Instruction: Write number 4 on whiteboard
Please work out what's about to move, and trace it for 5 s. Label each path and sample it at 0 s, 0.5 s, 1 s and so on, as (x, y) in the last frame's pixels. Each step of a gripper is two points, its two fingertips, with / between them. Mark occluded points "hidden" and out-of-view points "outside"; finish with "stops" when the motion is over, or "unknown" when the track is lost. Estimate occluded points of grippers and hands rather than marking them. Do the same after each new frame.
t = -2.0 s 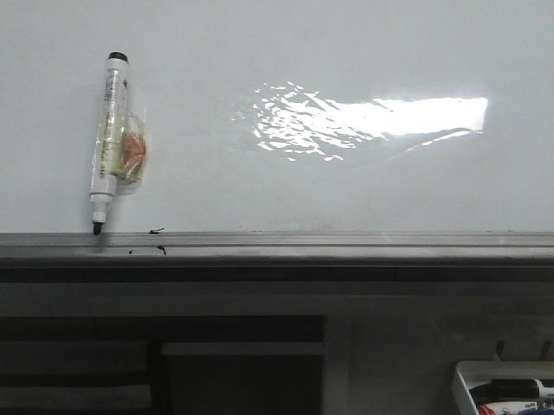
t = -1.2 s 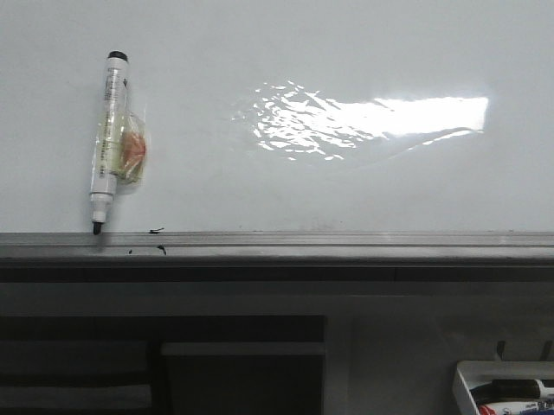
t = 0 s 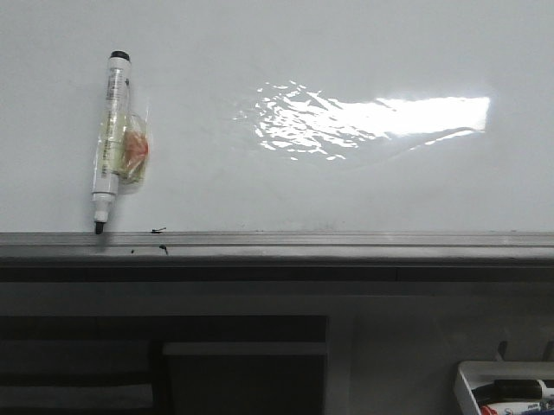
white marker with taped red magnet: (113, 141) (113, 141) (113, 141) (113, 141) (113, 141) (121, 141) (131, 140) (167, 141) (210, 142) (222, 150) (243, 124)
left gripper: outside outside outside outside (20, 117)/(0, 91) (67, 147)/(46, 125) (127, 185)/(103, 169) (166, 198)/(143, 169) (199, 204)/(179, 158) (204, 214)/(184, 164) (164, 187)/(136, 112)
right gripper: outside outside outside outside outside outside outside outside (213, 105)/(247, 108) (225, 111)/(256, 112) (242, 85)/(274, 88)

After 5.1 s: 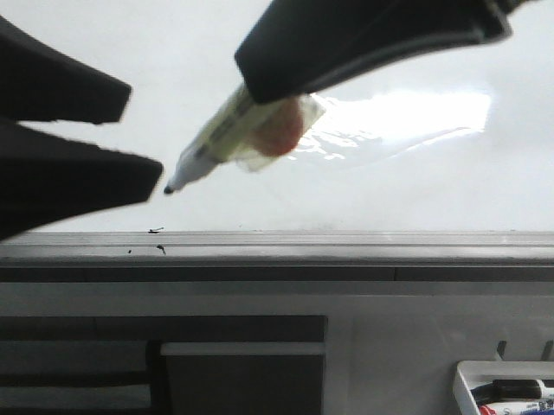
white marker with taped red magnet: (248, 118) (247, 111) (246, 103) (265, 81) (291, 72) (280, 135) (232, 139) (213, 131) (195, 122) (153, 116) (77, 116)
left gripper: (156, 182)/(126, 102) (99, 119)/(74, 60) (43, 55)/(21, 17) (20, 30)/(0, 0) (20, 30)/(0, 0) (39, 51)/(16, 15) (121, 137)/(84, 81) (149, 151)/(114, 106) (176, 166)/(143, 132) (165, 169)/(135, 126) (97, 155)/(69, 74)
right gripper: (246, 80)/(277, 83) (242, 77)/(274, 80) (239, 75)/(271, 77) (258, 53)/(292, 55) (286, 40)/(319, 43) (272, 103)/(306, 105) (219, 106)/(262, 104) (188, 91)/(253, 90) (157, 76)/(244, 76) (149, 57)/(254, 60) (176, 33)/(292, 40)

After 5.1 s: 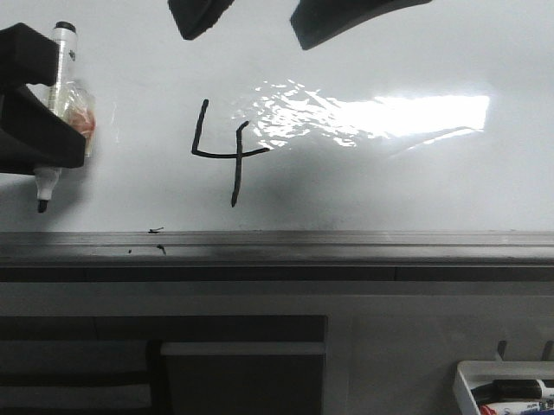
white marker with taped red magnet: (62, 116) (84, 129) stops
left gripper: (83, 152)/(55, 64) (107, 164)/(94, 73) (103, 122)/(71, 93) (100, 88)/(53, 109) outside outside outside outside outside outside outside
right gripper: (182, 28)/(299, 36) (182, 28)/(299, 36) (220, 42)/(285, 48) (250, 54)/(273, 57) outside outside outside outside outside outside outside

